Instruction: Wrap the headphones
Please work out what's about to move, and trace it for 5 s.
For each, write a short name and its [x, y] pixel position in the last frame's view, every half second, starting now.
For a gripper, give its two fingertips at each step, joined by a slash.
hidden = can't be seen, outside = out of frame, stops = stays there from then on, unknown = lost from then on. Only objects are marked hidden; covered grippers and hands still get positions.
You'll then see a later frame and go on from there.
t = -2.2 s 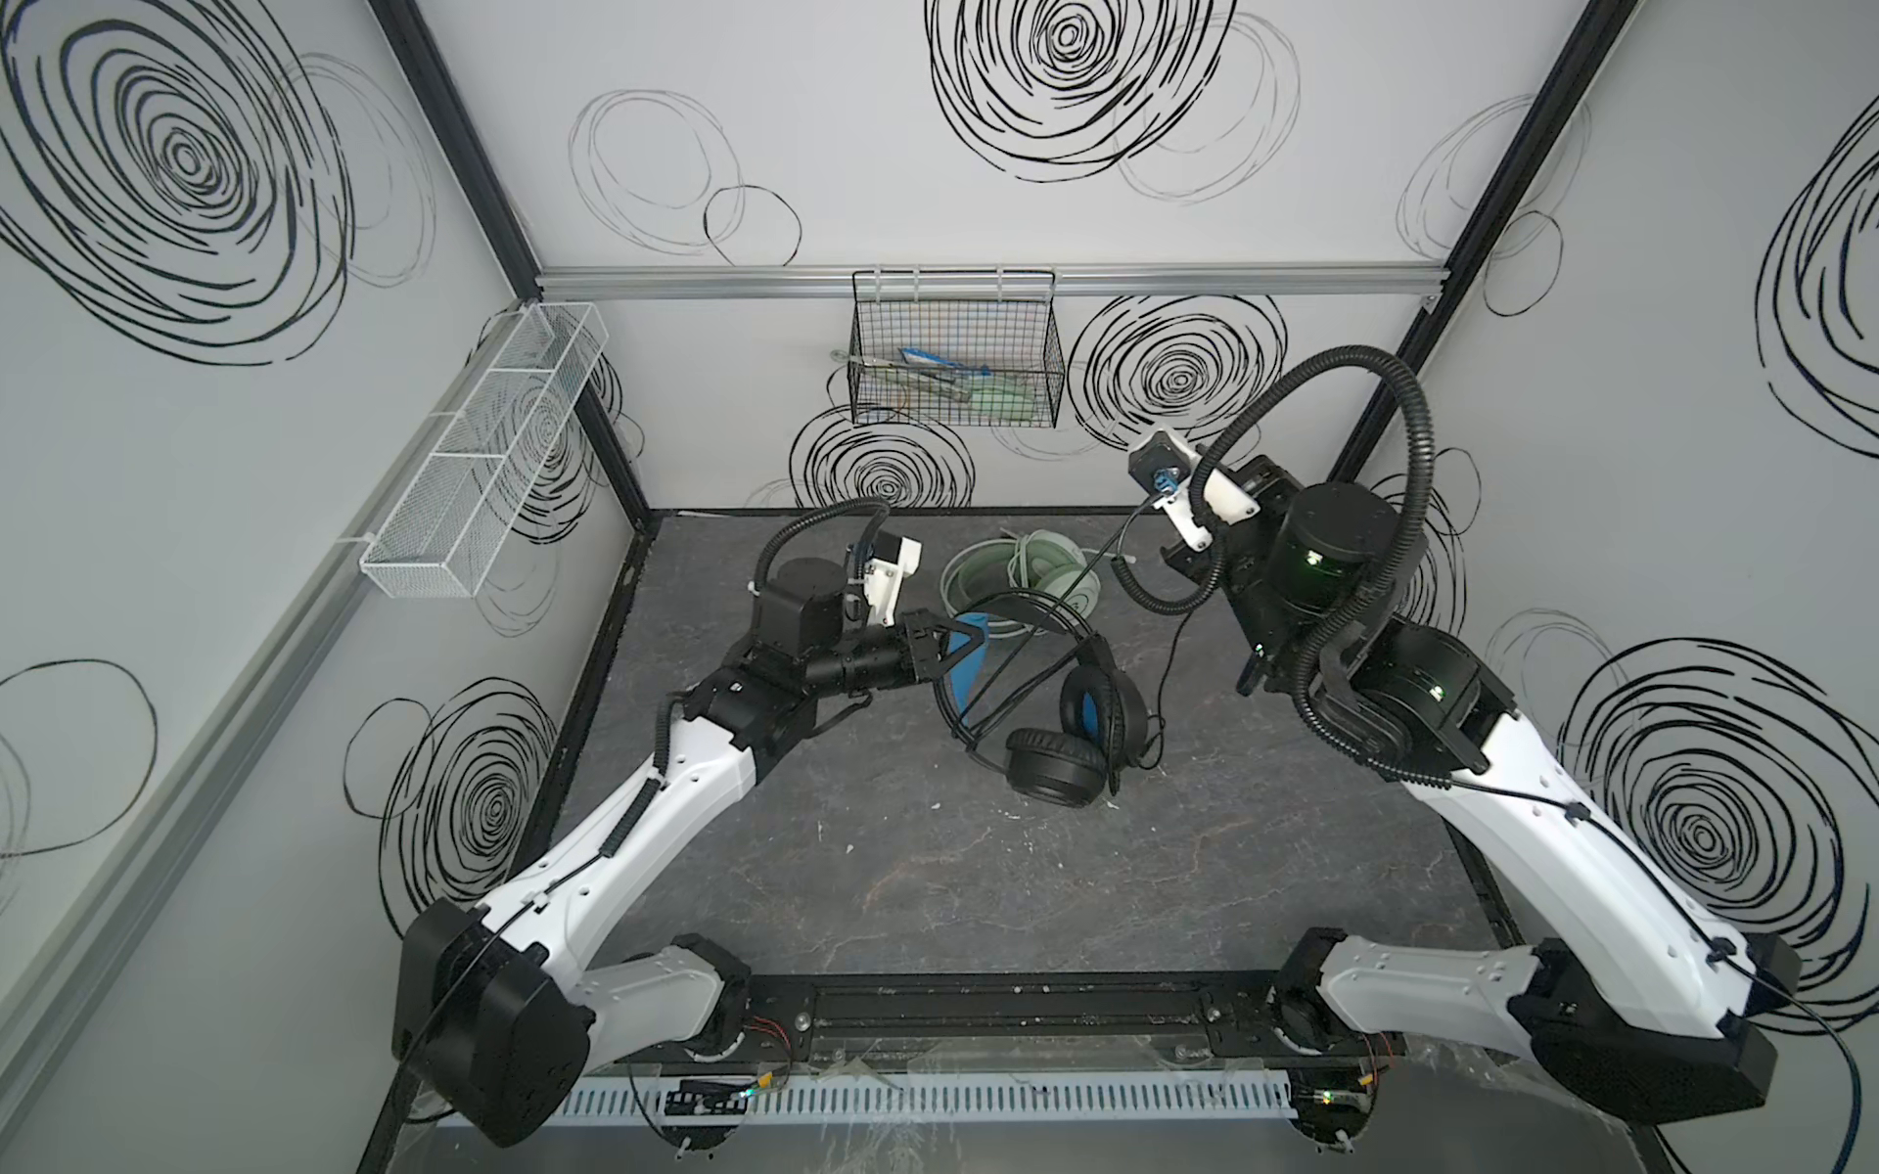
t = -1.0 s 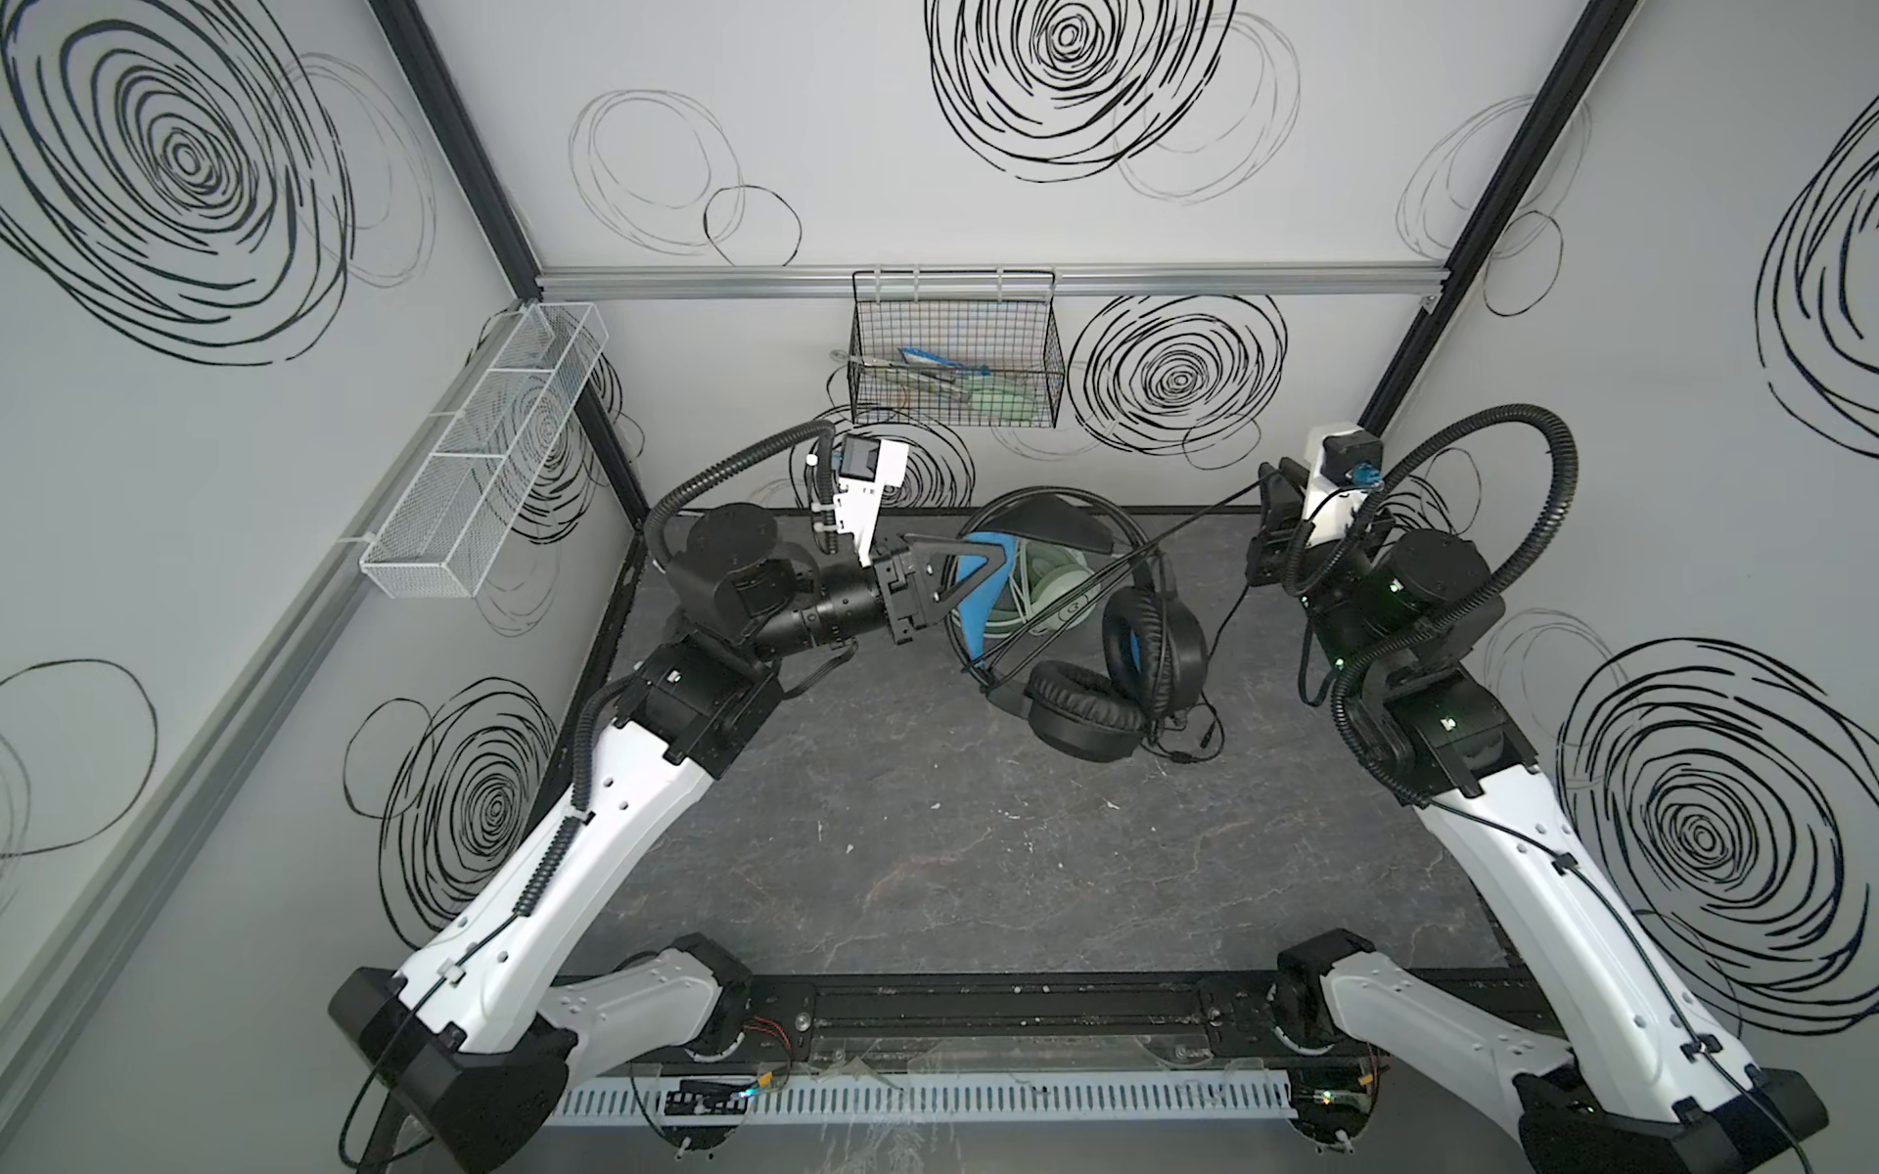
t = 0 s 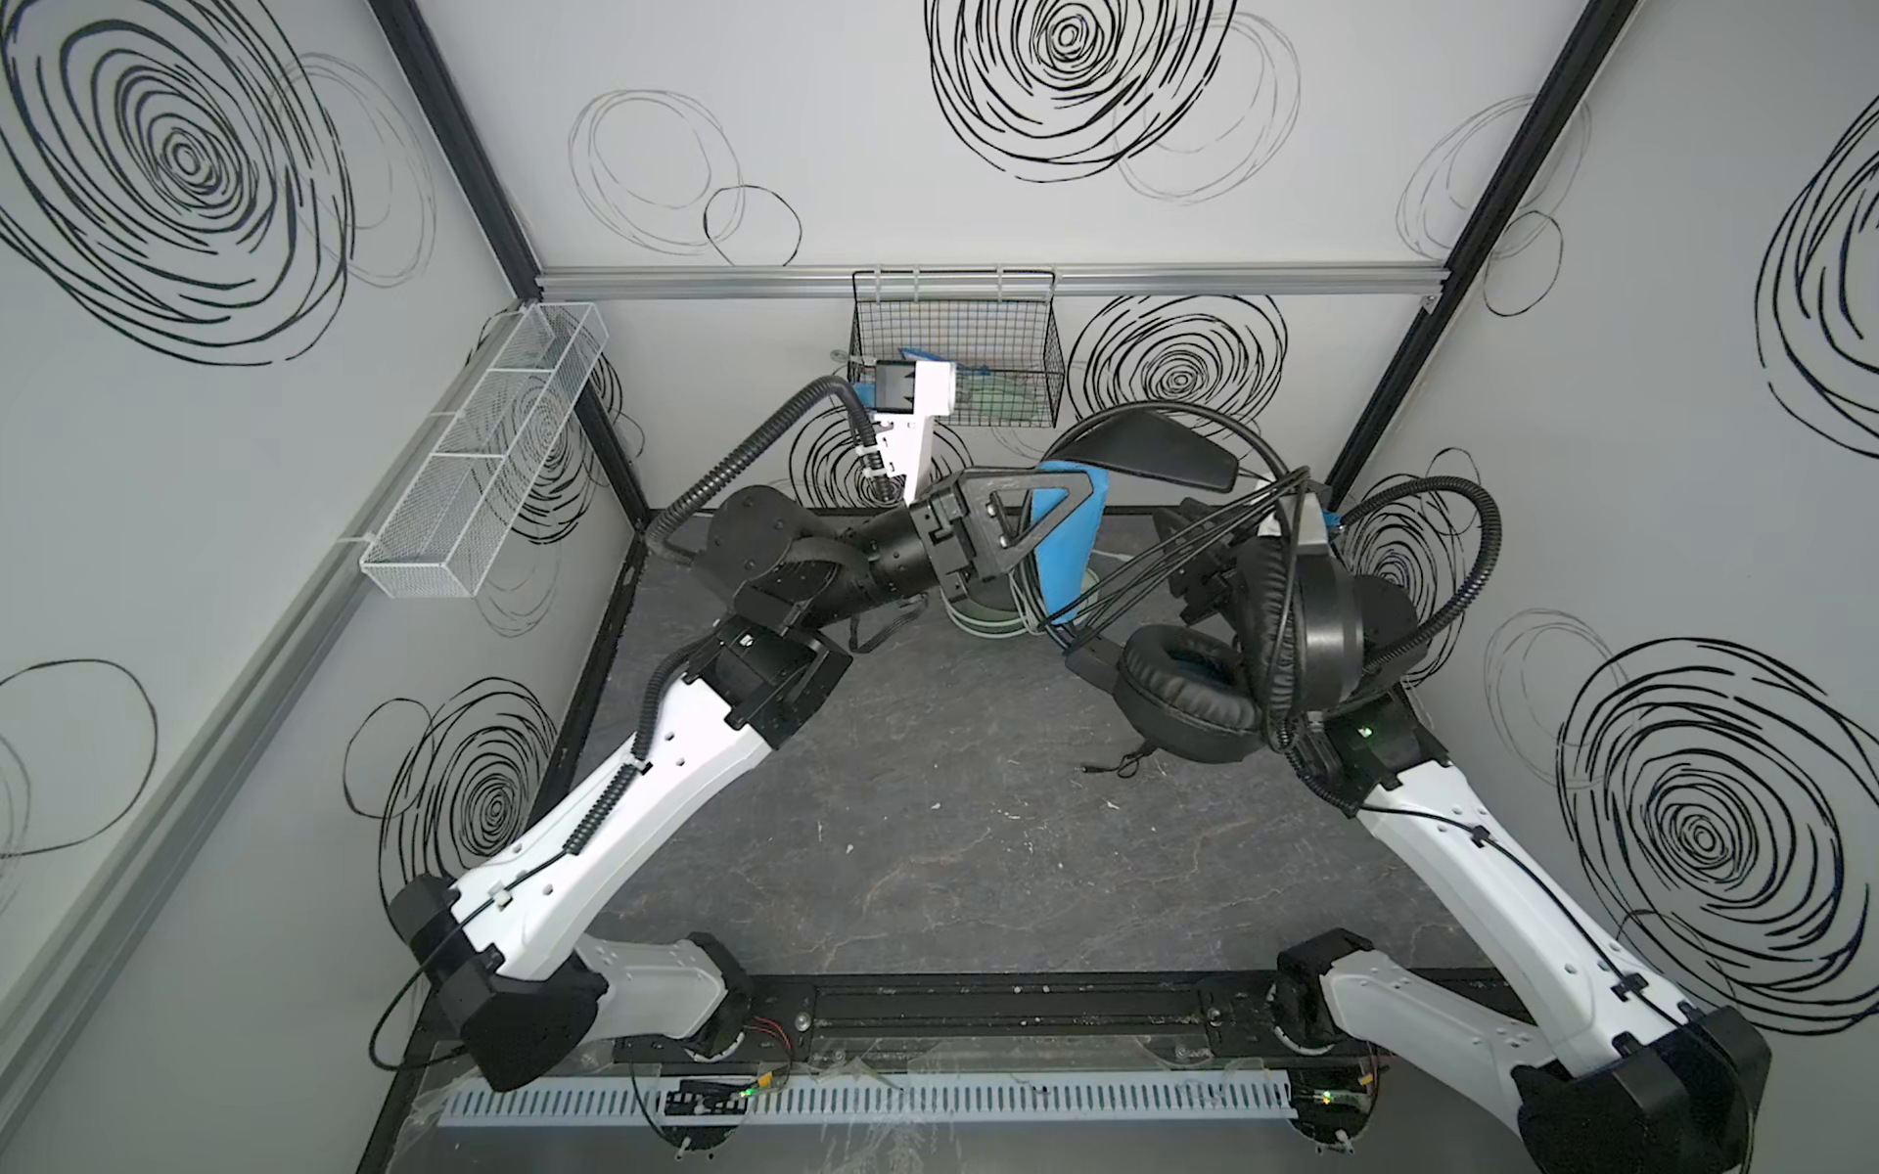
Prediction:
black and blue headphones: [1201, 587] [1248, 549] [1205, 477] [1162, 405] [1136, 367] [1135, 345] [1114, 349] [1080, 379] [1046, 408] [1013, 475] [991, 545]
robot's left gripper: [1087, 482]/[1087, 482] [1111, 444]/[1111, 445] [1133, 435]/[1133, 436] [1056, 364]/[1056, 364] [998, 326]/[998, 325] [992, 309]/[991, 308] [968, 299]/[967, 298] [1021, 296]/[1021, 295] [976, 362]/[977, 360] [909, 432]/[912, 431] [940, 491]/[942, 490]
robot's right gripper: [1160, 511]/[1184, 502] [1104, 536]/[1117, 530] [1067, 563]/[1074, 560] [1039, 596]/[1039, 596] [1013, 604]/[1015, 603] [1003, 625]/[1013, 621] [1014, 630]/[1015, 630] [988, 619]/[988, 619] [947, 648]/[947, 647] [985, 641]/[985, 640] [1066, 550]/[1066, 549]

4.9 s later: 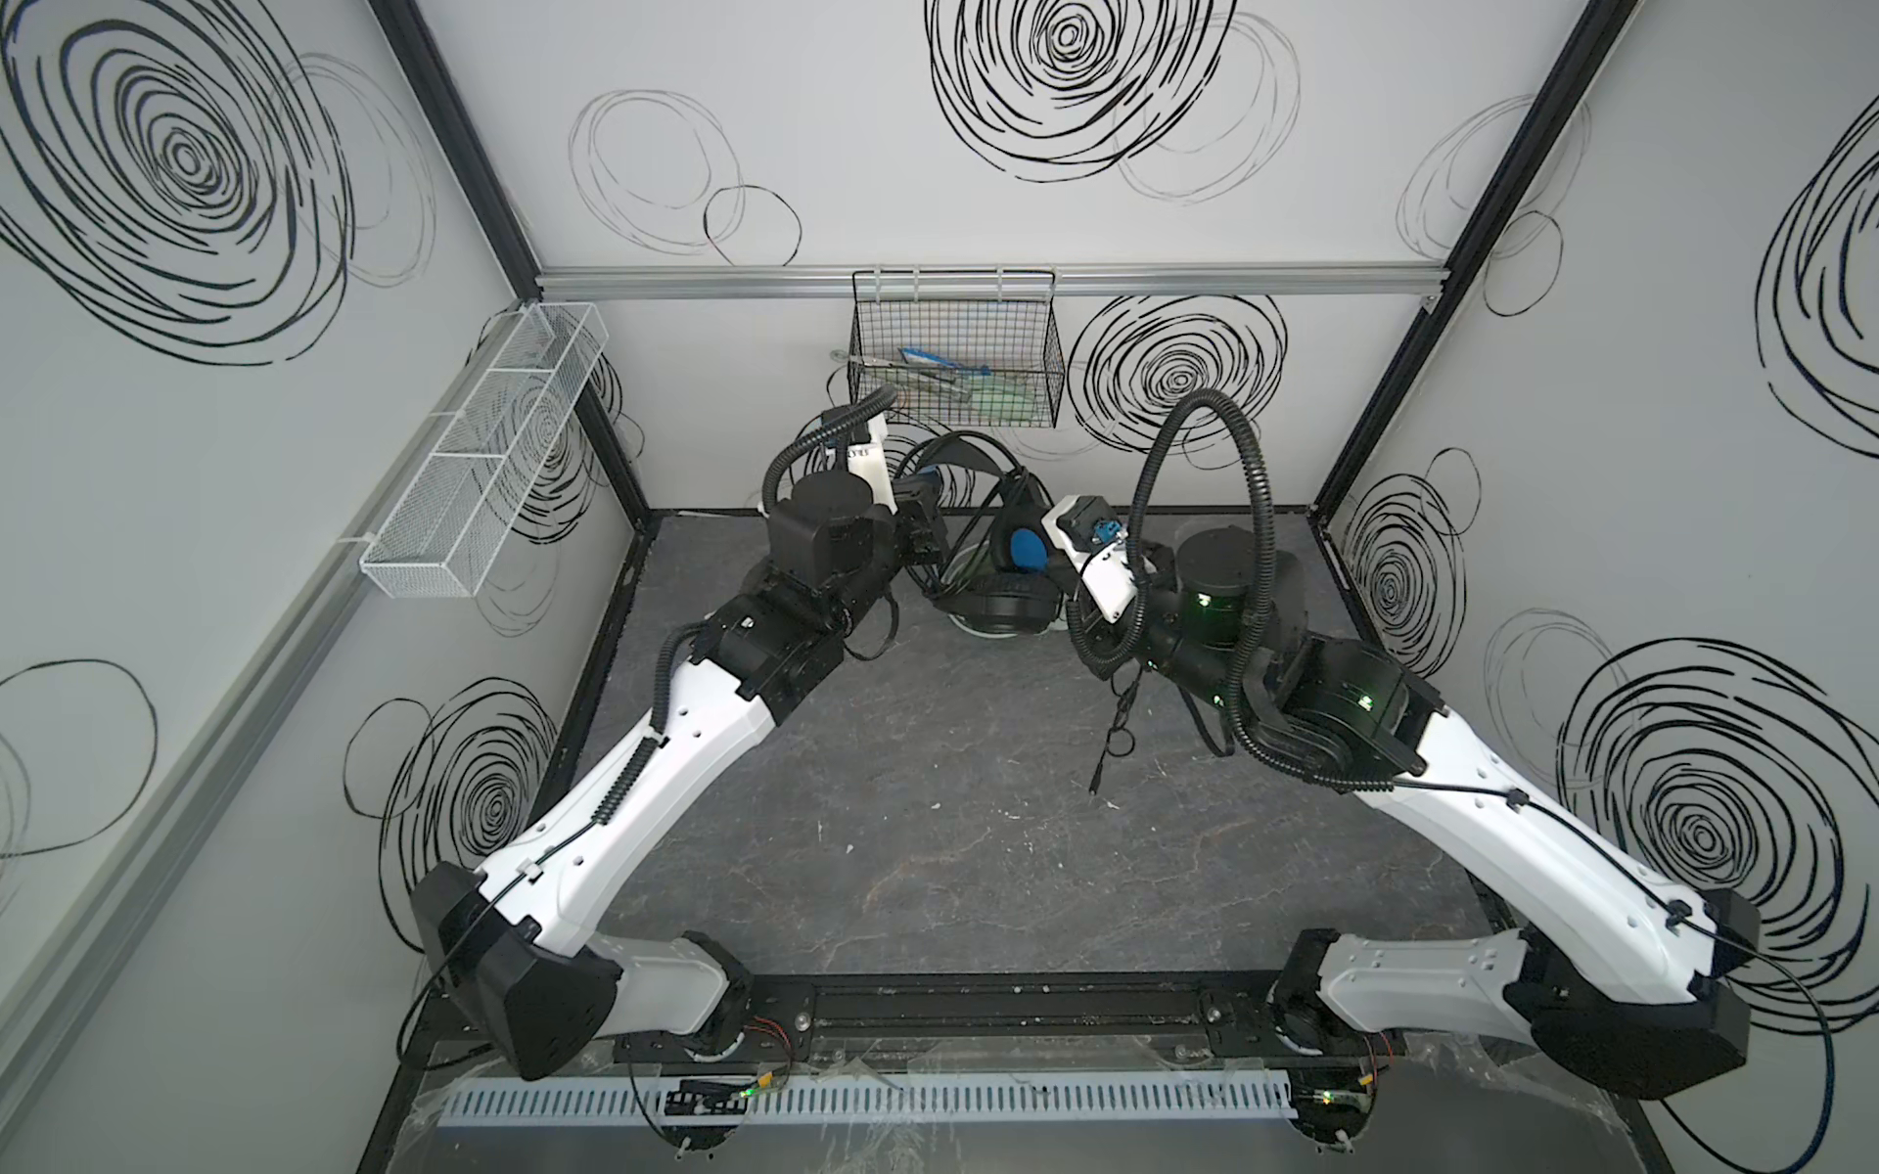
black and blue headphones: [986, 537] [1008, 577] [1027, 625] [1050, 640] [1095, 625] [1161, 606] [1195, 569] [1191, 538] [1185, 517] [1177, 504] [1164, 489]
robot's left gripper: [931, 477]/[934, 476] [956, 522]/[958, 522] [971, 552]/[973, 552] [988, 552]/[990, 552] [1001, 526]/[1001, 526] [1063, 497]/[1063, 497] [1080, 459]/[1080, 459] [1069, 433]/[1069, 433] [1050, 414]/[1050, 414] [1047, 410]/[1046, 410] [1031, 399]/[1030, 399]
robot's right gripper: [1053, 563]/[1054, 563] [1102, 526]/[1102, 526] [1210, 474]/[1229, 465] [1244, 477]/[1263, 473] [1217, 501]/[1237, 498] [1173, 504]/[1190, 498] [1141, 518]/[1163, 505] [1121, 547]/[1144, 529] [1113, 582]/[1137, 559] [1106, 597]/[1131, 571] [1114, 610]/[1130, 594]

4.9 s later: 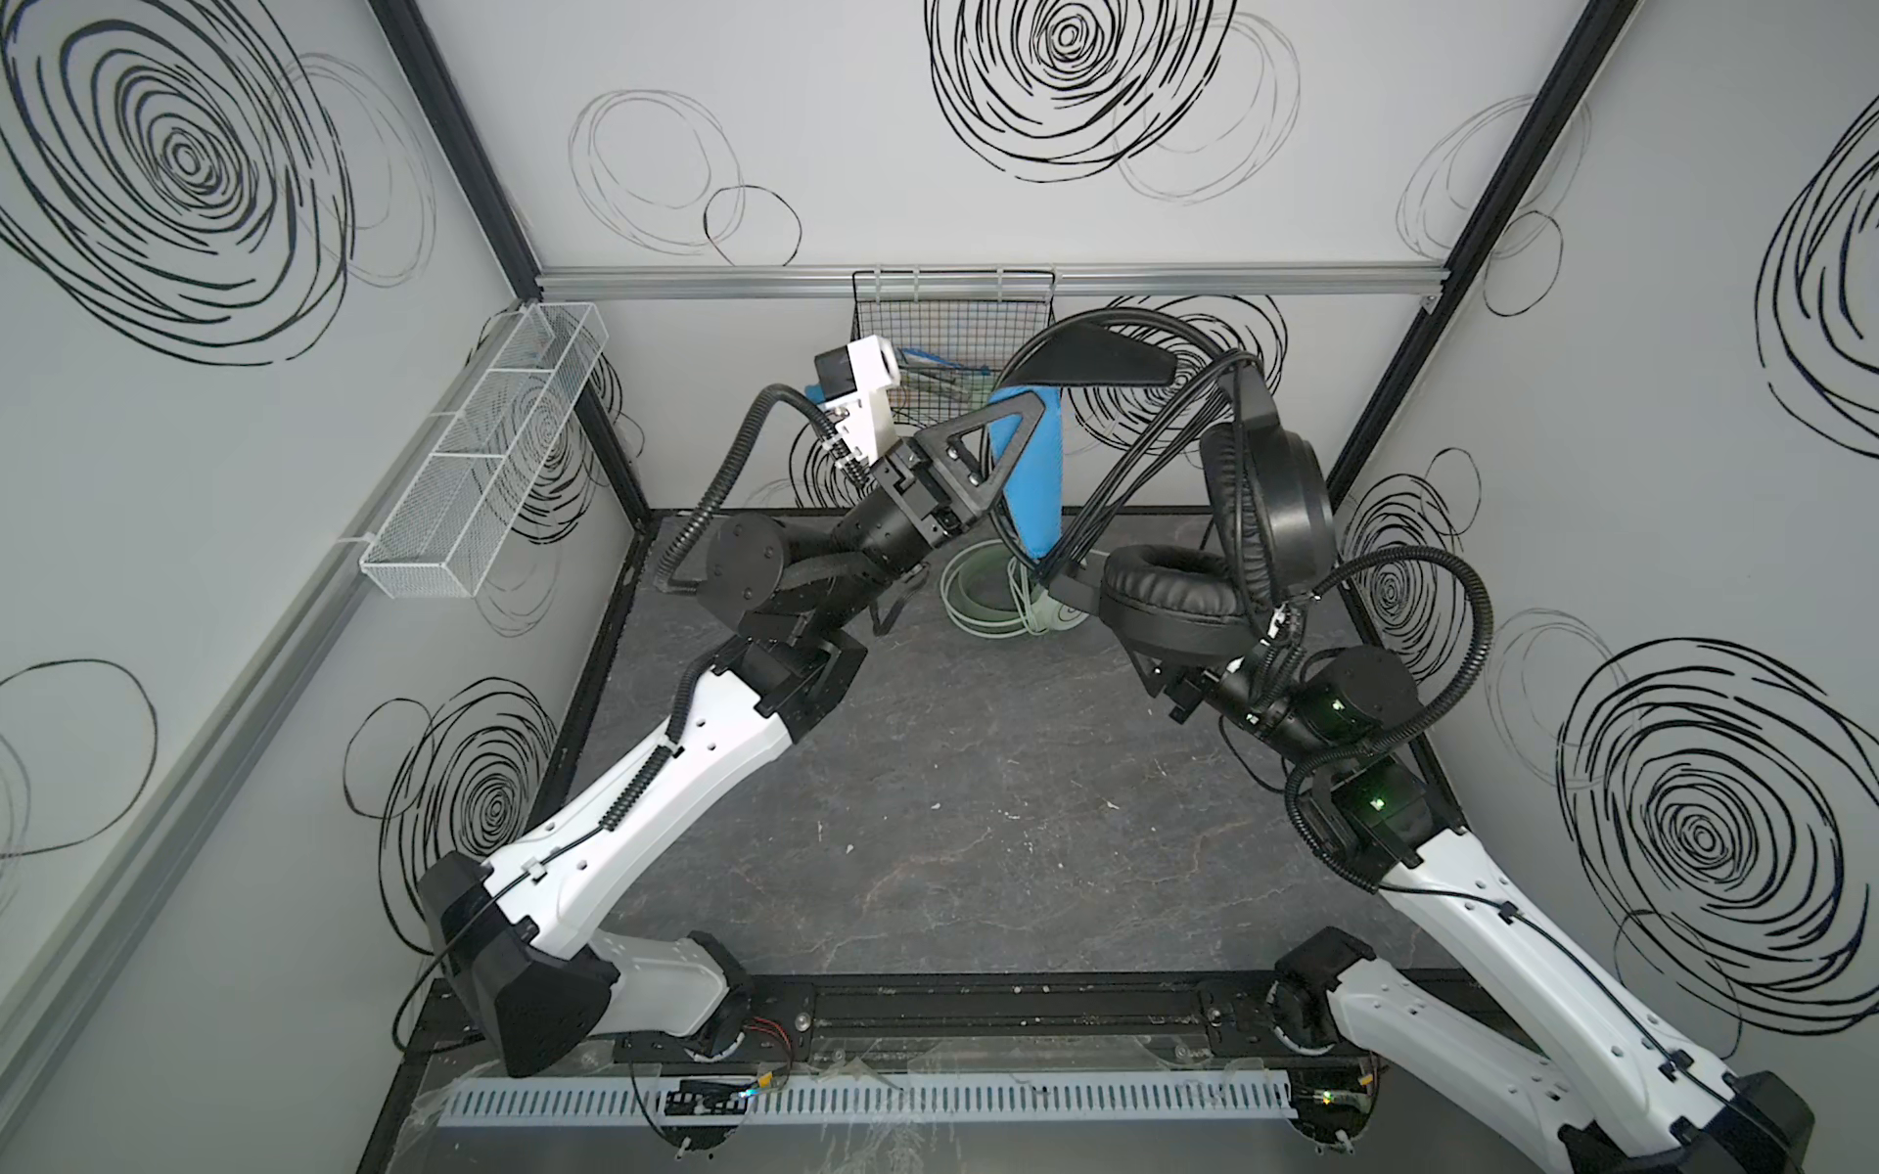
black and blue headphones: [1171, 493] [1145, 473] [1129, 457] [1122, 450] [1110, 440] [1104, 443] [1104, 449] stops
robot's left gripper: [1037, 400]/[1036, 400] [1003, 392]/[1002, 392] [995, 387]/[994, 386] [984, 380]/[983, 380] [975, 376]/[975, 375] [973, 380]/[972, 379] [975, 383]/[974, 383] [981, 380]/[981, 380] [992, 378]/[992, 378] [988, 377]/[988, 376] [981, 359]/[981, 359]
robot's right gripper: [1111, 611]/[1129, 591] [1118, 625]/[1130, 611] [1112, 634]/[1129, 616] [1118, 638]/[1134, 622] [1130, 636]/[1141, 627] [1129, 645]/[1151, 626] [1126, 660]/[1163, 629] [1132, 657]/[1168, 626] [1131, 658]/[1175, 615] stops

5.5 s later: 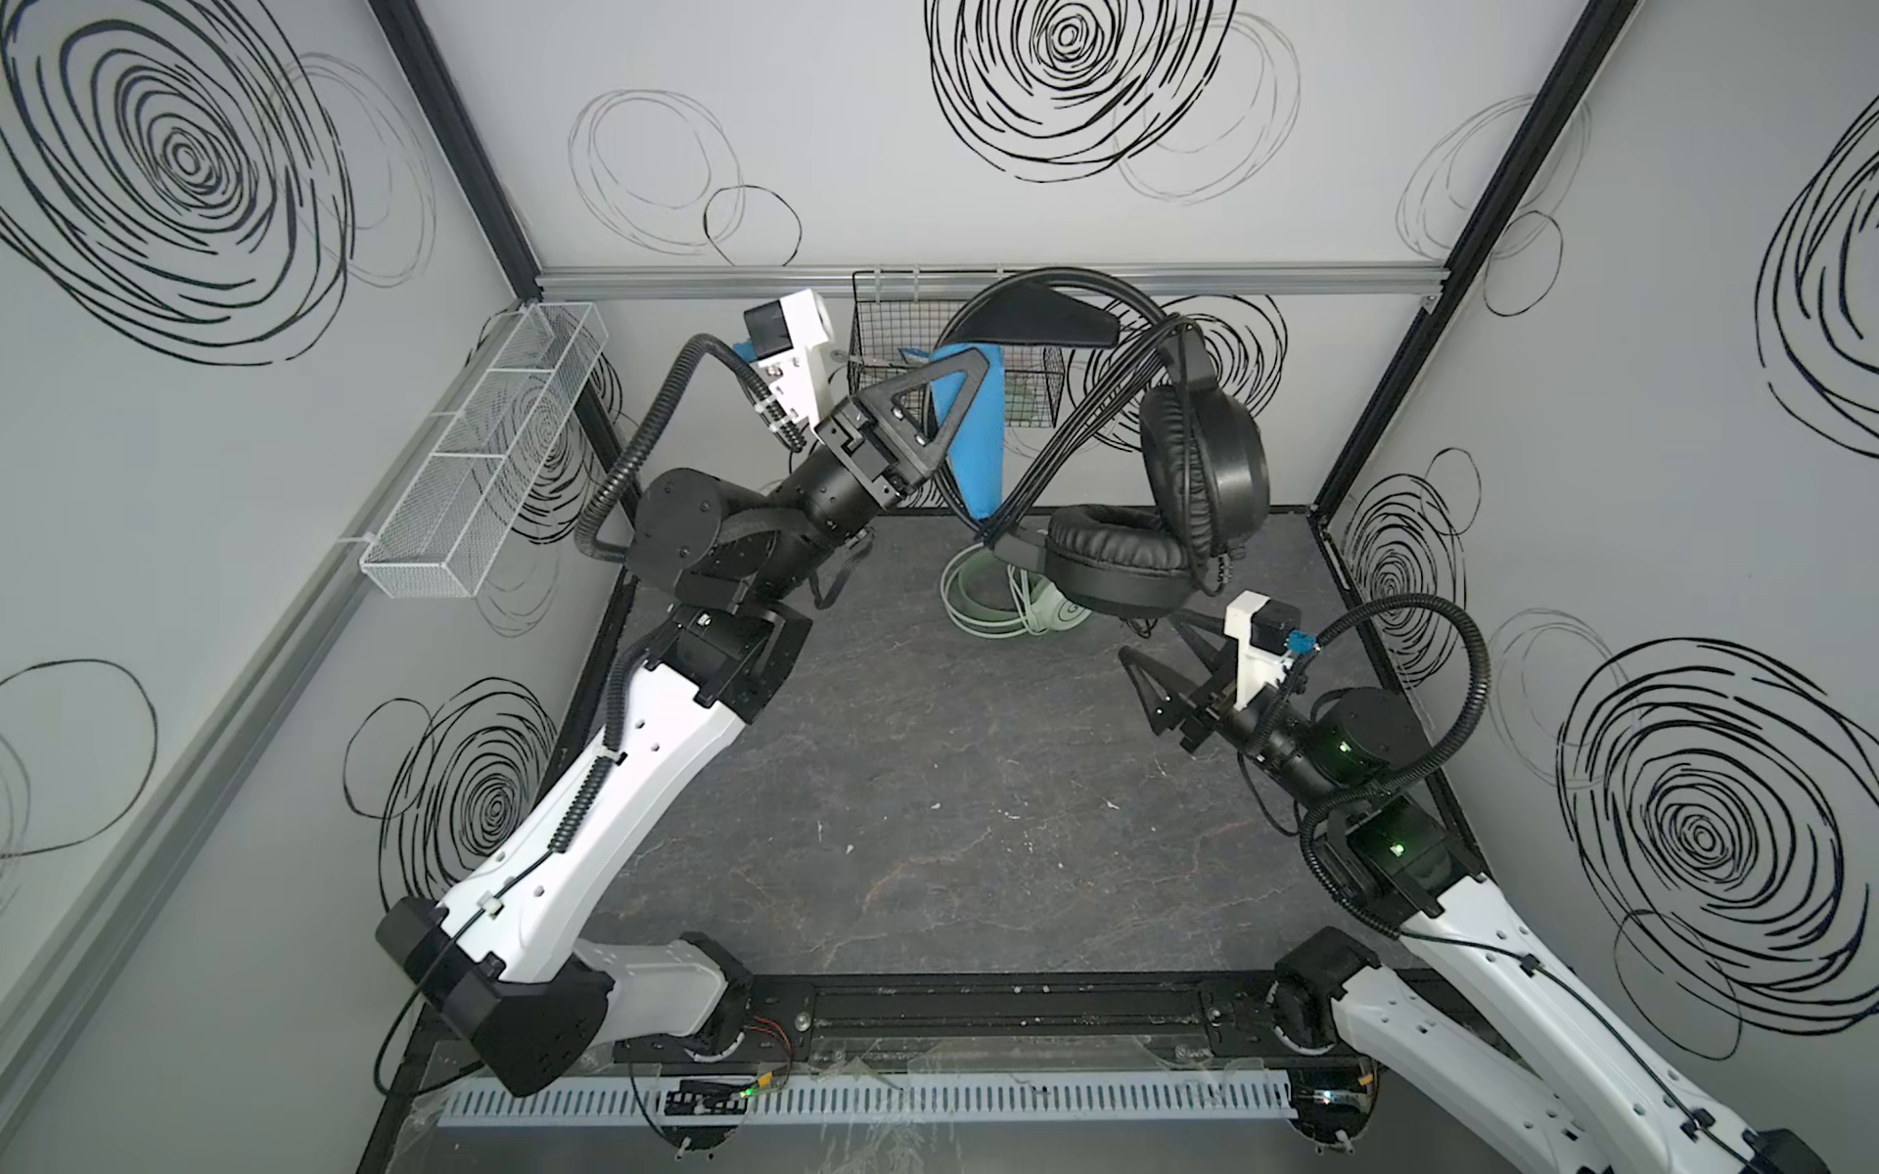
black and blue headphones: [1110, 446] [1103, 438] [1097, 429] [1089, 411] [1116, 411] [1148, 429] [1142, 455] [1077, 531] [1060, 587] [1057, 619] [1072, 699]
robot's left gripper: [981, 359]/[981, 359] [981, 359]/[981, 359] [977, 364]/[977, 364] [964, 345]/[964, 344] [1005, 351]/[1006, 350] [1044, 372]/[1045, 371] [1045, 404]/[1046, 403] [1003, 478]/[1004, 477] [992, 528]/[994, 527] [1003, 570]/[1005, 569] [1019, 662]/[1021, 661]
robot's right gripper: [1123, 648]/[1169, 611] [1125, 631]/[1157, 607] [1145, 618]/[1147, 616] [1138, 617]/[1139, 616] [1073, 667]/[1074, 666] [1049, 662]/[1050, 662] [1014, 648]/[1014, 647] [1029, 620]/[1029, 619] [1056, 643]/[1056, 642] [1075, 656]/[1076, 655] [1090, 719]/[1091, 718]

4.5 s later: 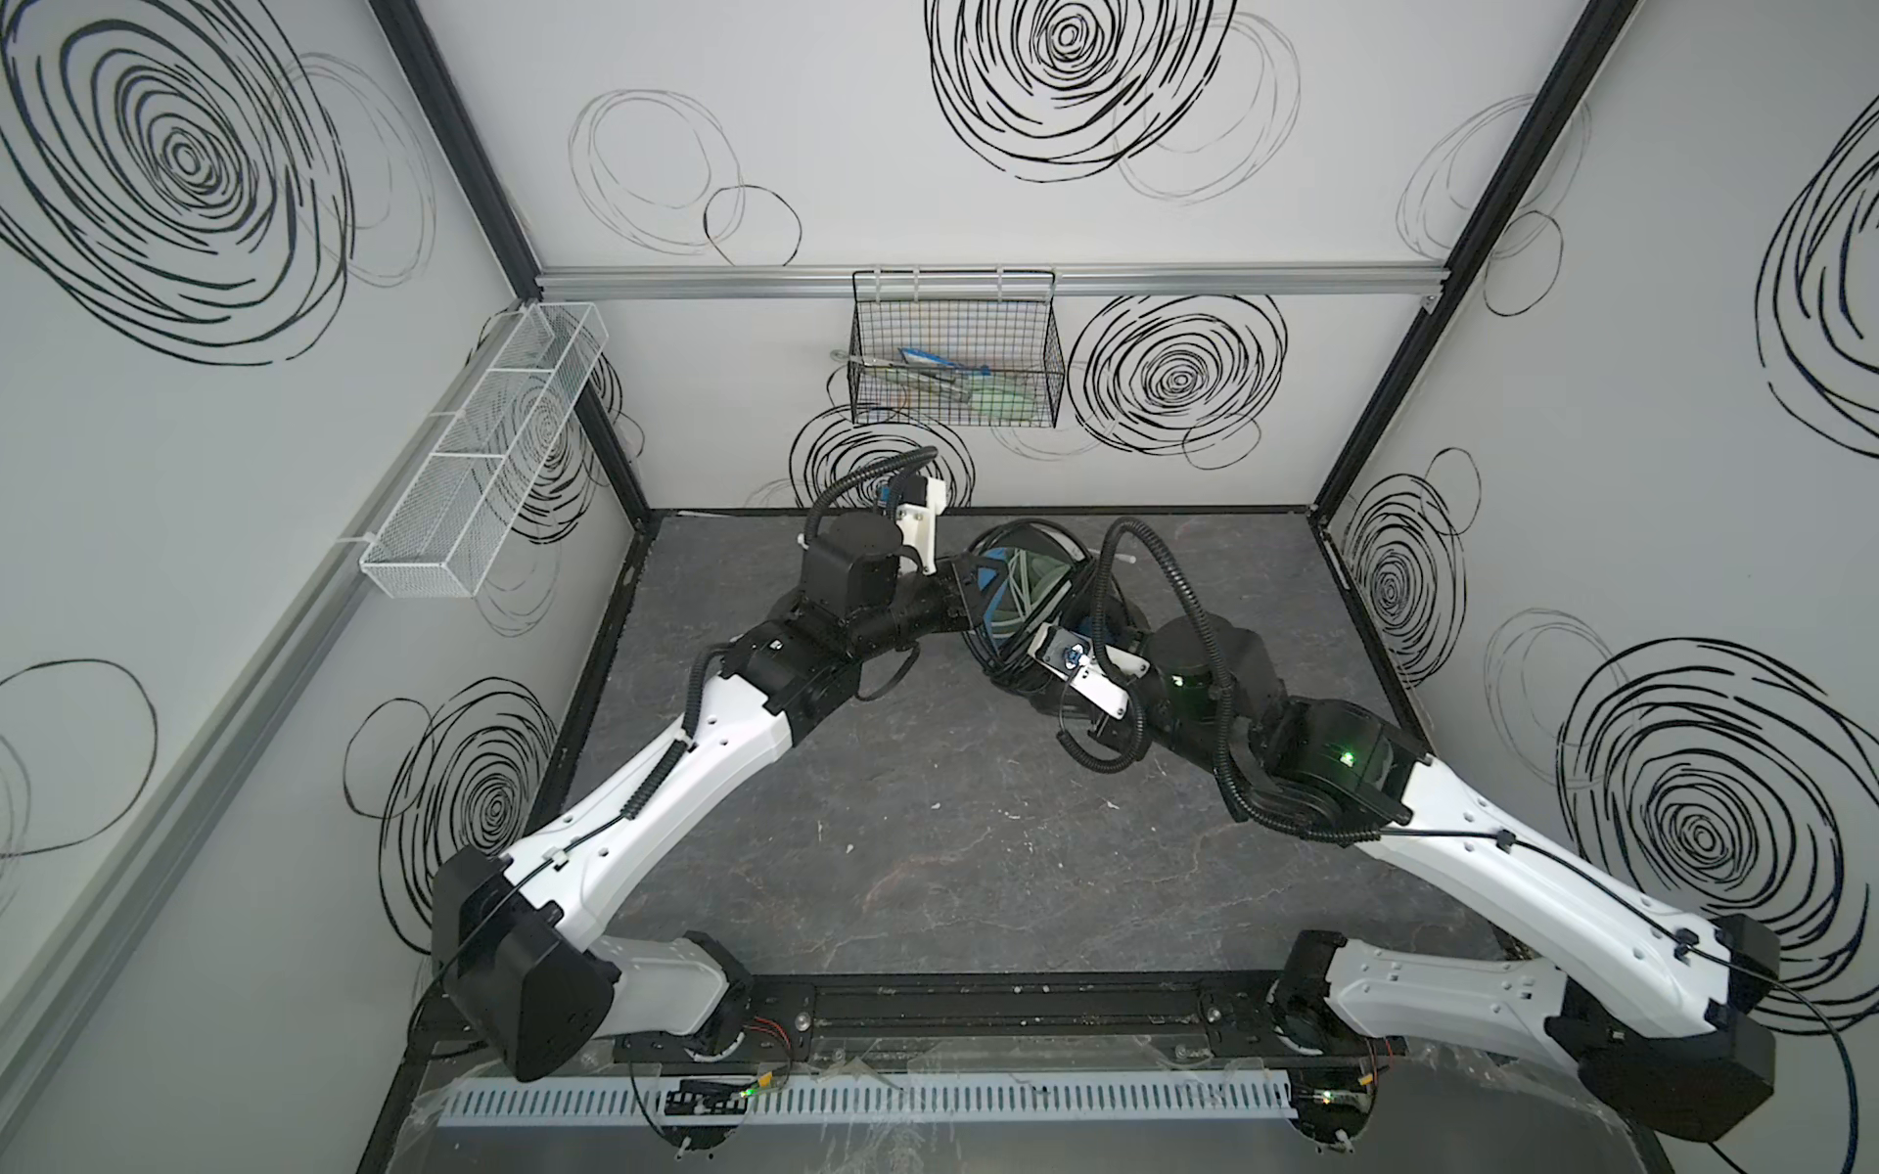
black and blue headphones: [1057, 619] [1072, 699] [1070, 725] [1069, 751] [1069, 754] [1075, 790] [1075, 790] [1059, 780] [1032, 764] [1024, 755] [1016, 745]
robot's left gripper: [1003, 570]/[1005, 569] [1019, 662]/[1021, 661] [1025, 719]/[1026, 719] [1023, 727]/[1025, 727] [1022, 731]/[1024, 730] [1022, 752]/[1024, 752] [1021, 754]/[1022, 753] [994, 754]/[995, 753] [958, 744]/[959, 743] stops
robot's right gripper: [1075, 656]/[1076, 655] [1090, 719]/[1091, 718] [1090, 772]/[1090, 771] [1076, 755]/[1087, 743] [1071, 751]/[1104, 726] [1095, 738]/[1137, 711] [1087, 726]/[1150, 680] [1053, 818]/[1095, 754] [1026, 814]/[1071, 764] [1058, 877]/[1113, 852] [1054, 907]/[1103, 878]

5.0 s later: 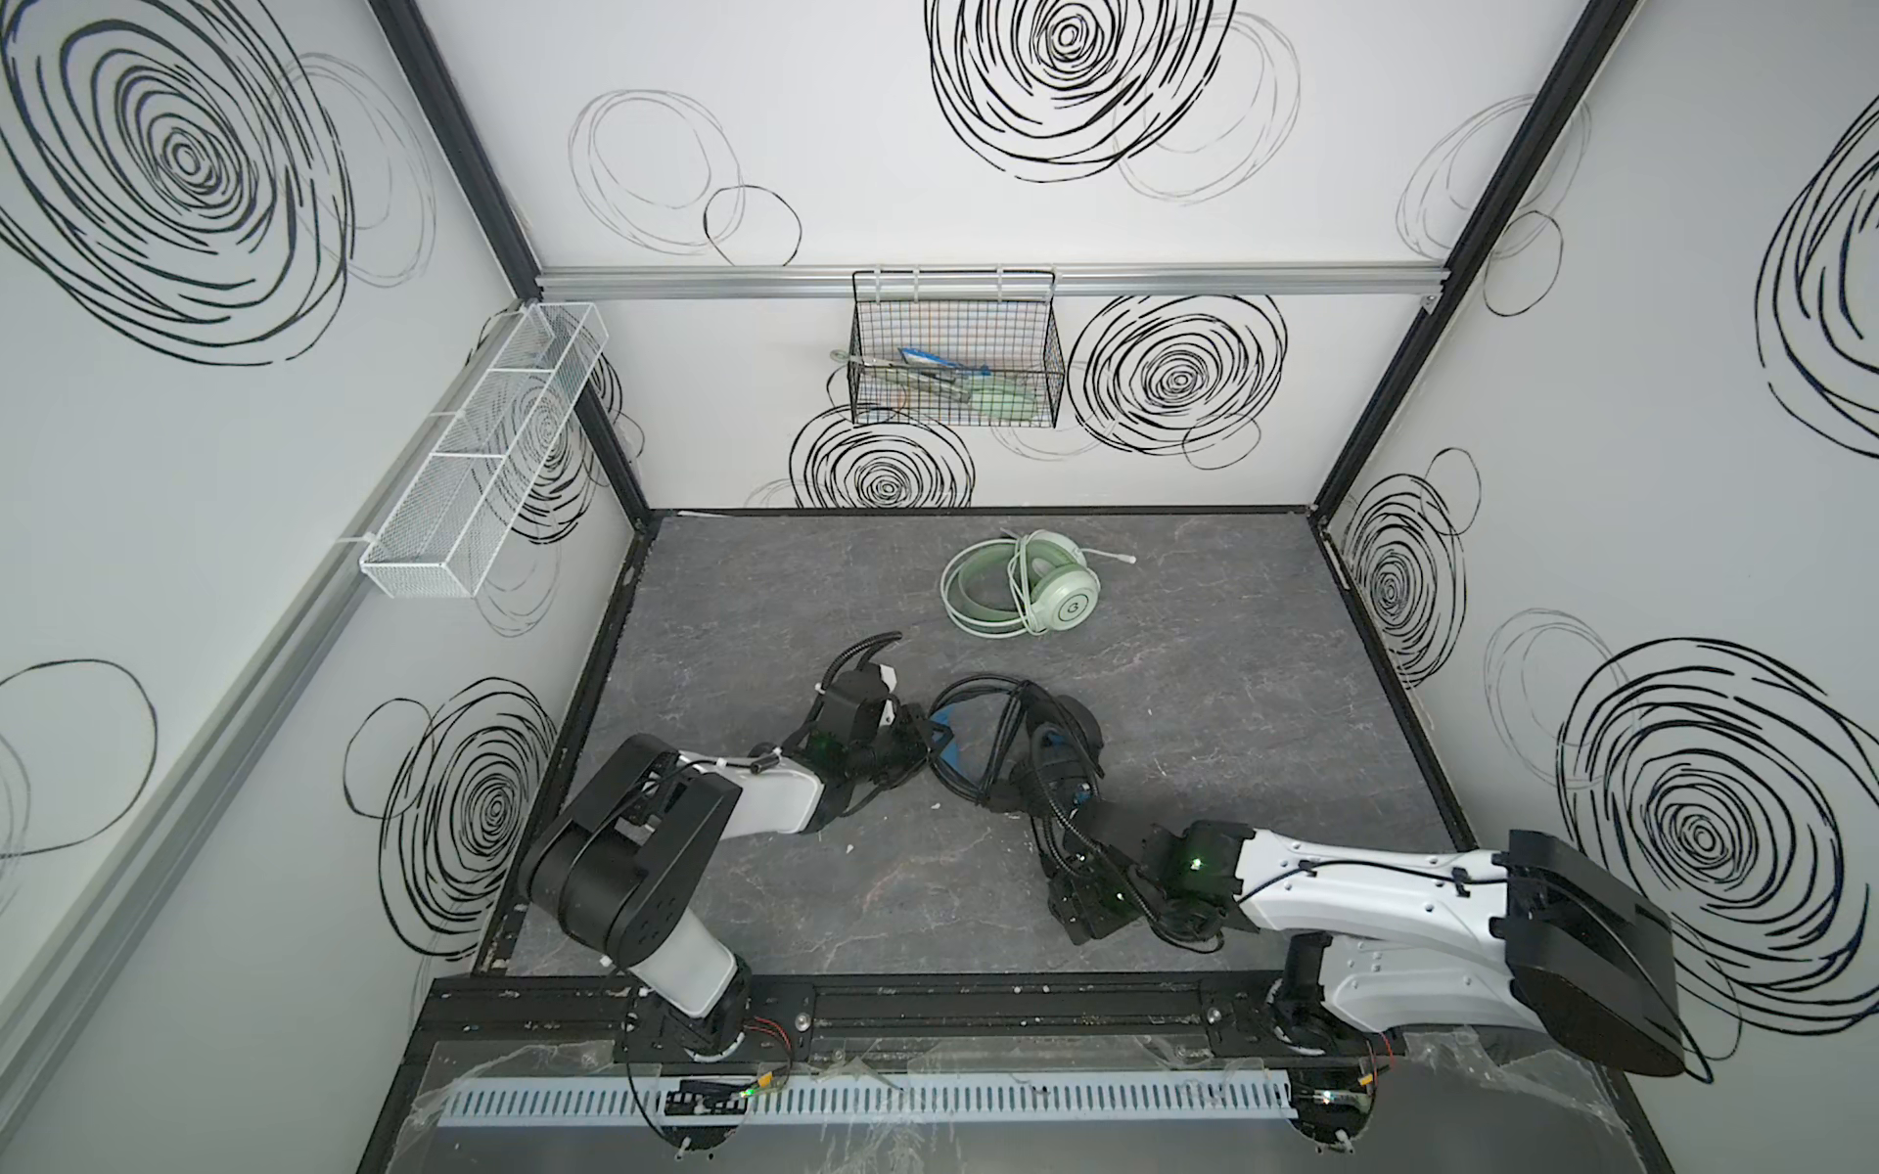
robot's left gripper: [950, 736]/[952, 735] [950, 735]/[952, 734] [954, 742]/[955, 741] [949, 734]/[950, 733] [955, 738]/[957, 737] [969, 728]/[970, 727] [974, 737]/[975, 737] [975, 742]/[976, 741] [973, 759]/[974, 758] stops
robot's right gripper: [1054, 907]/[1103, 878] [1054, 900]/[1055, 899] [965, 860]/[966, 859] [1006, 787]/[1007, 787] [1008, 764]/[1009, 764] [1004, 737]/[1024, 732] [1022, 719]/[1048, 716] [1023, 713]/[1065, 704] [1025, 686]/[1069, 677] [990, 696]/[1034, 679] [991, 762]/[1034, 739]

